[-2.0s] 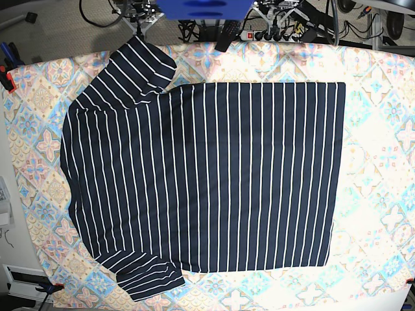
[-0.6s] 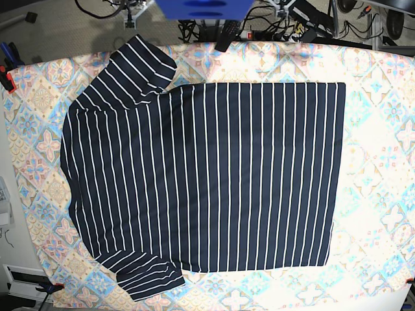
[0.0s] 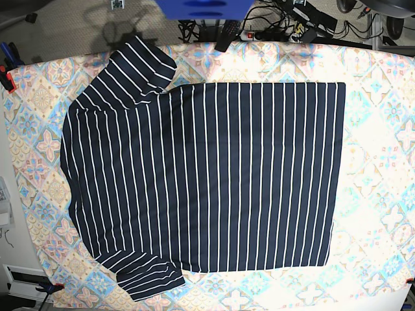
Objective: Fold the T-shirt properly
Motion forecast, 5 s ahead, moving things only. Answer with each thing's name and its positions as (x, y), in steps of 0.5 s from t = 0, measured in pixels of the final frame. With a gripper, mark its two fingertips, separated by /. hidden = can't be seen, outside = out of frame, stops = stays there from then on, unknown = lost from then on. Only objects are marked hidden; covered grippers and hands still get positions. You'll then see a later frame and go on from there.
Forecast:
robot's left gripper: outside (301, 2)/(301, 2) (308, 31)/(308, 31) (315, 61)/(310, 61) (331, 84)/(327, 88) (333, 82)/(329, 90) (325, 79)/(323, 89) (324, 89)/(323, 93) (323, 89)/(323, 90) stops
robot's right gripper: outside outside (72, 16)/(72, 16) (69, 36)/(69, 36) (69, 45)/(69, 45) (69, 45)/(69, 45) (69, 48)/(69, 48) (72, 47)/(72, 47) (113, 43)/(103, 44) (125, 62)/(112, 62) (112, 63)/(97, 60)

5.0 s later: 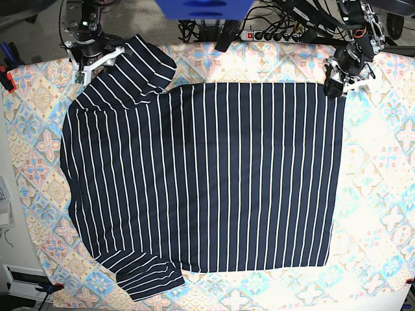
navy white-striped T-shirt: (198, 172) (195, 165) (193, 158) (190, 151) (197, 129) (199, 139) (200, 149) stops
robot's left gripper: (323, 89)/(323, 90) (323, 90)/(323, 90) (324, 89)/(323, 89) (319, 60)/(319, 61) (322, 28)/(321, 29) (327, 74)/(326, 74) (330, 111)/(329, 111) (331, 114)/(331, 115) (333, 117)/(331, 123) (336, 96)/(329, 111) (328, 73)/(324, 89)
robot's right gripper: (112, 63)/(97, 60) (121, 59)/(107, 56) (113, 57)/(113, 57) (91, 33)/(90, 33) (85, 27)/(85, 27) (75, 62)/(75, 62) (72, 111)/(71, 110) (85, 129)/(85, 128) (98, 128)/(93, 125) (87, 111)/(80, 109) (91, 95)/(81, 90)

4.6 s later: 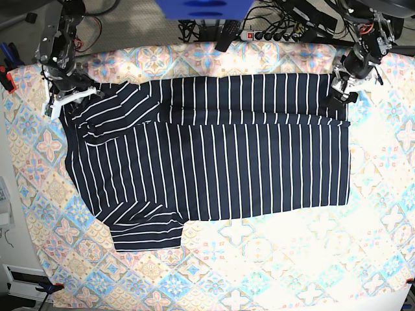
navy white-striped T-shirt: (202, 151) (202, 151) (202, 151) (202, 151) (202, 151) (202, 150) (201, 145) (200, 139) (198, 131) stops
robot's left gripper: (334, 90)/(328, 105) (327, 74)/(323, 90) (325, 64)/(322, 80) (324, 86)/(324, 88) (323, 85)/(323, 85) (324, 85)/(323, 85) (324, 85)/(324, 85) (328, 73)/(328, 73) (329, 67)/(329, 67) (338, 60)/(338, 68) (348, 79)/(347, 87)
robot's right gripper: (88, 99)/(81, 96) (91, 95)/(81, 90) (91, 95)/(81, 90) (91, 90)/(82, 86) (87, 81)/(77, 70) (87, 85)/(78, 74) (86, 94)/(84, 90) (78, 68)/(78, 68) (74, 62)/(73, 61) (61, 60)/(60, 58) (45, 72)/(43, 70)

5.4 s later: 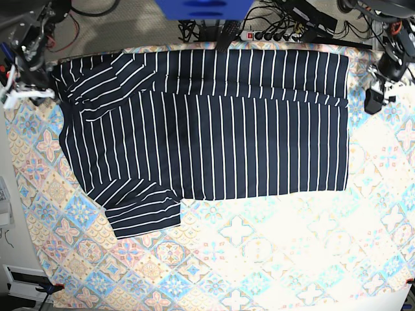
robot's left gripper: (366, 103)/(365, 110) (365, 147)/(362, 156) (366, 171)/(361, 180) (349, 163)/(343, 171) (345, 162)/(338, 170) (336, 162)/(335, 163) (345, 158)/(344, 158) (346, 147)/(346, 148) stops
robot's right gripper: (47, 97)/(45, 95) (90, 140)/(87, 138) (94, 143)/(91, 142) (93, 143)/(90, 141) (94, 143)/(91, 142) (94, 143)/(91, 142) (76, 163)/(72, 162) (83, 185)/(69, 182) (95, 176)/(81, 176) (93, 172)/(80, 171) (96, 167)/(95, 167)

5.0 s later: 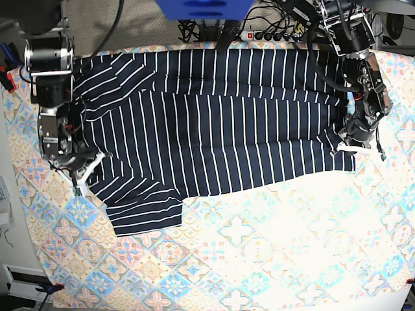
robot's right gripper: (96, 167)/(95, 167) (77, 158)/(77, 159) (88, 177)/(78, 179) (103, 175)/(90, 177) (113, 174)/(100, 175) (108, 180)/(95, 182) (103, 173)/(90, 174) (105, 170)/(95, 171) (112, 158)/(112, 158) (94, 156)/(94, 156) (94, 174)/(83, 176)

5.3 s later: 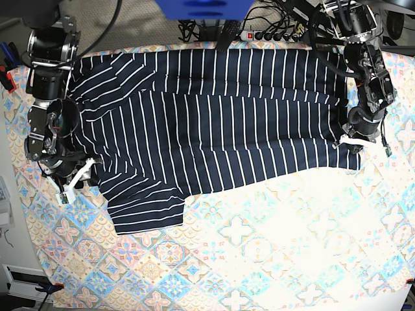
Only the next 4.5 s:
navy white-striped T-shirt: (198, 124) (198, 124) (197, 124) (195, 115) (192, 105) (189, 96) stops
robot's left gripper: (351, 147)/(350, 148) (351, 147)/(350, 148) (351, 146)/(350, 146) (361, 136)/(360, 136) (360, 120)/(359, 120) (354, 102)/(353, 102) (346, 91)/(346, 91) (353, 87)/(345, 90) (367, 92)/(361, 97) (366, 92)/(360, 97)
robot's right gripper: (95, 174)/(83, 176) (112, 167)/(101, 169) (96, 179)/(95, 179) (88, 160)/(87, 161) (61, 141)/(60, 141) (71, 131)/(70, 131) (76, 123)/(75, 123) (74, 139)/(70, 140) (63, 156)/(59, 156) (63, 146)/(60, 147)

